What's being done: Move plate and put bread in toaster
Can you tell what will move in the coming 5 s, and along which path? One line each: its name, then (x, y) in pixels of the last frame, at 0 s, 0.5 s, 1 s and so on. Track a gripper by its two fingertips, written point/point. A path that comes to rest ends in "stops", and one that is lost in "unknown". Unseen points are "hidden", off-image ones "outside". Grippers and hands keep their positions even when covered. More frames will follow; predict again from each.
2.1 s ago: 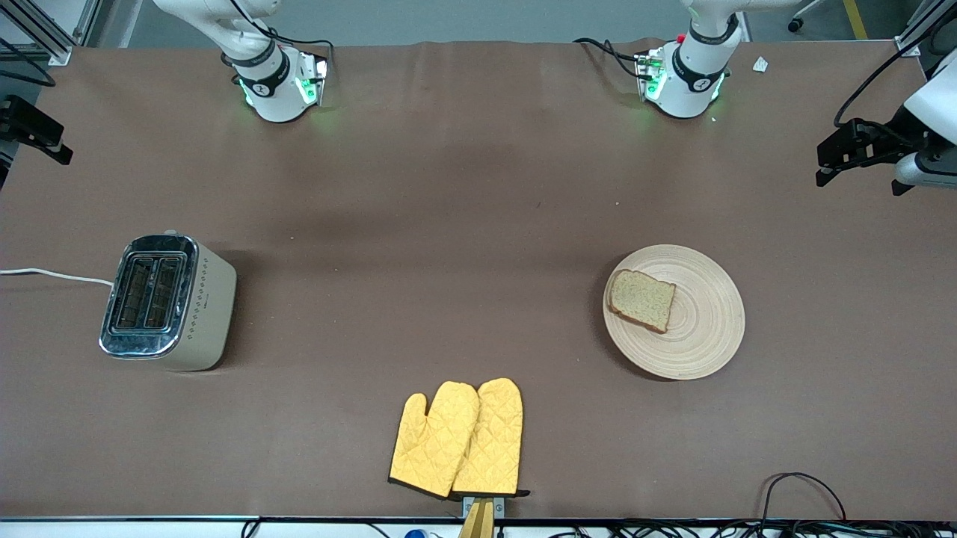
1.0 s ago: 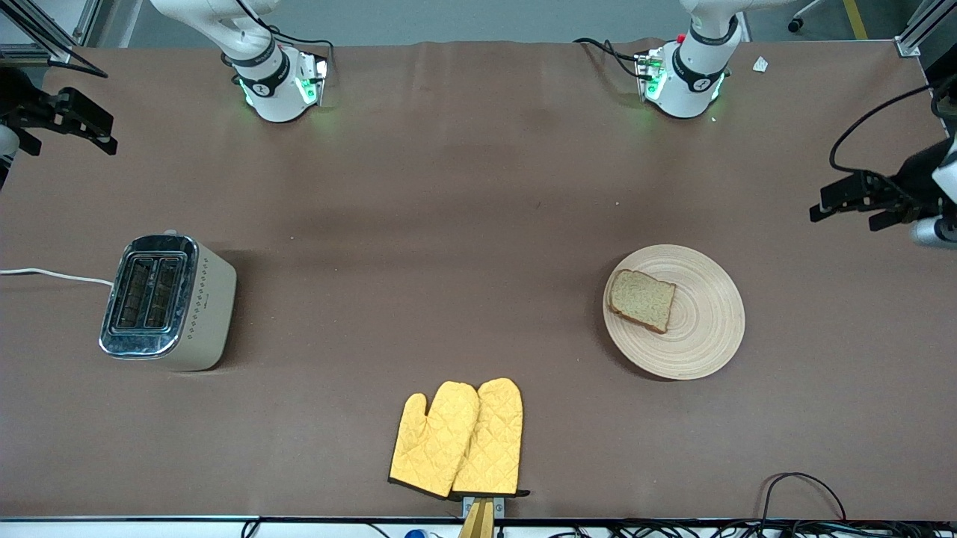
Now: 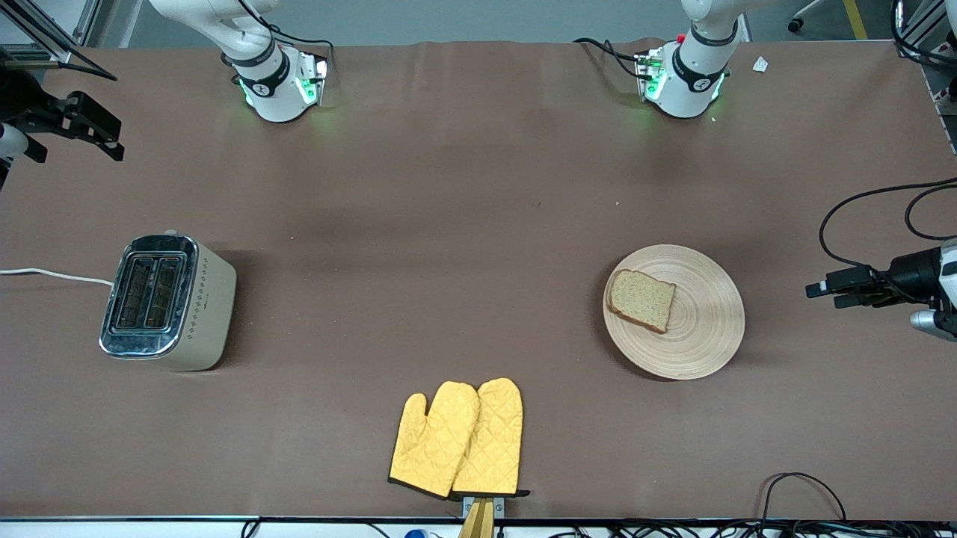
round wooden plate: (674, 312) (674, 312) (674, 312) (672, 312) (659, 313) (647, 313) (625, 314) (574, 312) (522, 308) (485, 302) (480, 296)
slice of bread: (641, 300) (641, 300) (641, 300) (639, 300) (627, 300) (615, 299) (594, 299) (542, 297) (490, 297) (454, 293) (448, 287)
robot's left gripper: (809, 293)/(835, 303) (779, 309)/(789, 319) (747, 316)/(752, 324) (735, 321)/(738, 327) (731, 322)/(733, 325) (724, 325)/(724, 327) (689, 331)/(689, 332) (636, 328)/(636, 330) (586, 317)/(587, 318) (542, 307)/(544, 308) (536, 300)/(538, 301)
robot's right gripper: (48, 157)/(119, 155) (47, 157)/(118, 156) (48, 157)/(119, 156) (52, 158)/(123, 156) (54, 162)/(123, 161) (60, 164)/(127, 162) (71, 170)/(137, 167) (139, 229)/(191, 230) (252, 271)/(297, 275) (340, 296)/(382, 301) (358, 294)/(398, 300)

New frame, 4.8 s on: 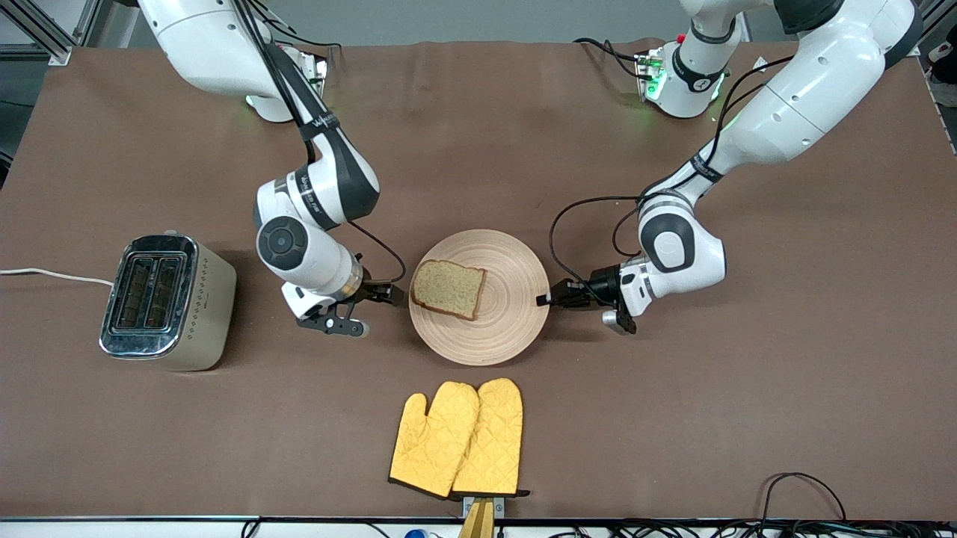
robot's left gripper: (537, 302)/(539, 304) (533, 299)/(536, 300) (565, 323)/(577, 329) (649, 351)/(663, 352) (717, 317)/(752, 313) (811, 264)/(872, 259) (828, 233)/(893, 226) (838, 229)/(905, 227) (861, 228)/(931, 229) stops
robot's right gripper: (355, 295)/(395, 302) (357, 294)/(397, 300) (382, 274)/(421, 281) (388, 272)/(417, 281) (403, 269)/(427, 277) (409, 269)/(429, 275) (412, 271)/(428, 276) (419, 273)/(420, 274) (419, 273)/(420, 273) (389, 261)/(390, 262) (215, 277)/(217, 277)

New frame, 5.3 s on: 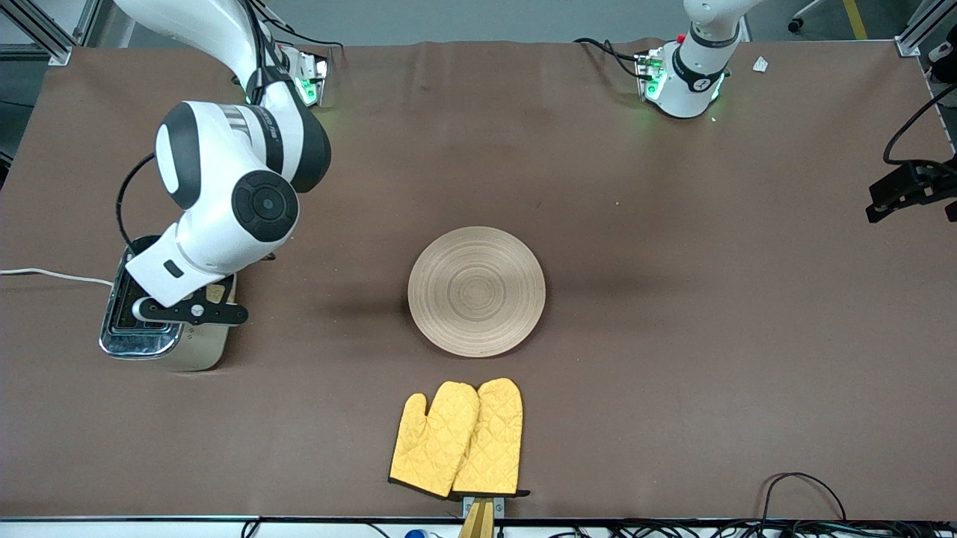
slice of bread: hidden (105, 288) (114, 284) (125, 284) (137, 286) (146, 294) stops
robot's left gripper: (872, 216)/(946, 215) (848, 191)/(922, 190) (828, 172)/(895, 170) (820, 166)/(886, 164) (818, 167)/(884, 164) (817, 167)/(883, 165) (820, 168)/(885, 165) (820, 168)/(886, 166) stops
robot's right gripper: (156, 277)/(158, 278) (96, 284)/(98, 284) (88, 281)/(90, 281) (110, 276)/(111, 276) (117, 283)/(119, 283) (133, 297)/(135, 298) (117, 305)/(143, 307) (129, 299)/(191, 308) (131, 257)/(200, 263) (61, 197)/(131, 202) (39, 207)/(105, 209)

